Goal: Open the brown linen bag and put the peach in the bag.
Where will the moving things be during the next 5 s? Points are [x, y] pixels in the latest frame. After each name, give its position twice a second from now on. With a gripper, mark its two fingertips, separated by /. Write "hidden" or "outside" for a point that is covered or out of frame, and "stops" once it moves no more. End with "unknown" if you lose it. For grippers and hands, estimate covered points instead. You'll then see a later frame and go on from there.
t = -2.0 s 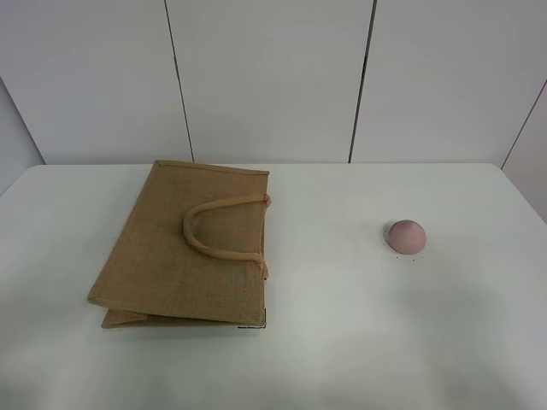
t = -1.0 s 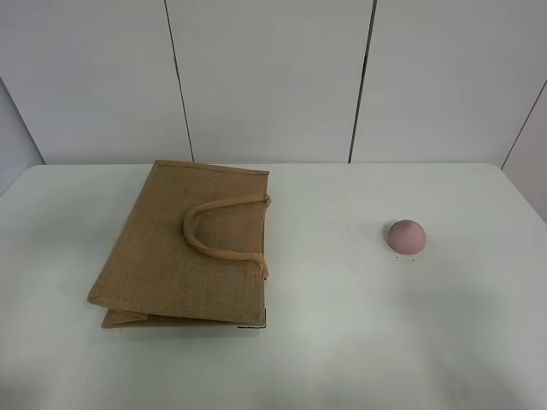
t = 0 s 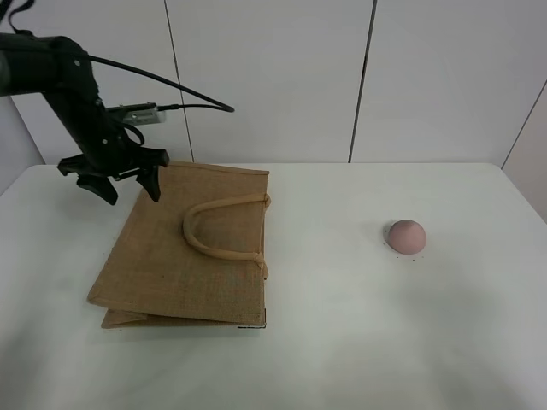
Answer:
brown linen bag: [190, 245] [190, 245] [191, 246] [191, 248] [190, 245] [187, 239] [184, 230] [182, 226] stops
left gripper: [113, 205]/[156, 202] [152, 219]/[193, 217] [169, 232]/[206, 231] [177, 241]/[206, 241] [173, 198]/[190, 200] [161, 139]/[170, 142] [138, 93]/[148, 95] [127, 76]/[137, 80] stops
right gripper: outside outside outside outside outside outside outside [484, 237]/[545, 239] [423, 227]/[481, 226] [390, 234]/[440, 233] [383, 244]/[430, 245]

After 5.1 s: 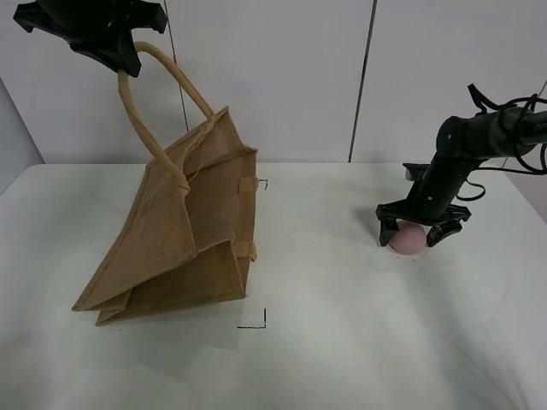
pink peach: [407, 237] [399, 196] [337, 147] [252, 164] [215, 196] [199, 228] stops
left gripper: [126, 74]/[136, 78] [126, 74]/[136, 78] [122, 70]/[133, 73] [118, 63]/[129, 66] stops
right gripper: [383, 246]/[430, 247] [393, 205]/[408, 196] [330, 155]/[345, 146] [240, 170]/[255, 163] [196, 204]/[214, 199] [188, 226]/[215, 210] [249, 205]/[293, 187] [340, 180]/[388, 175] [388, 172]/[438, 172] [451, 200]/[523, 199] [526, 332]/[545, 334]

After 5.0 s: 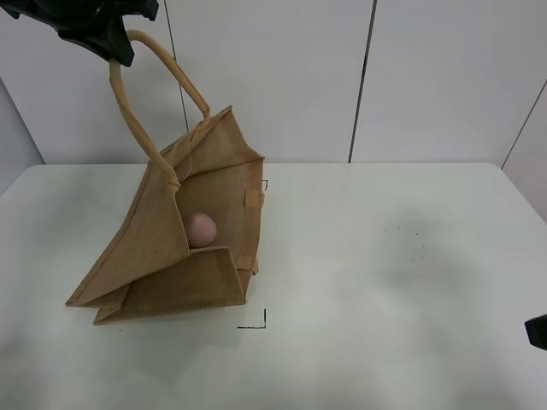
brown linen bag: [180, 227] [181, 228] [184, 237] [184, 248] stops
left gripper: [118, 63]/[129, 66] [122, 67]/[133, 69] [157, 102]/[168, 104] [186, 196]/[203, 197] [145, 179]/[171, 179] [103, 162]/[139, 160] [60, 152]/[103, 150] [6, 230]/[14, 227] outside outside outside

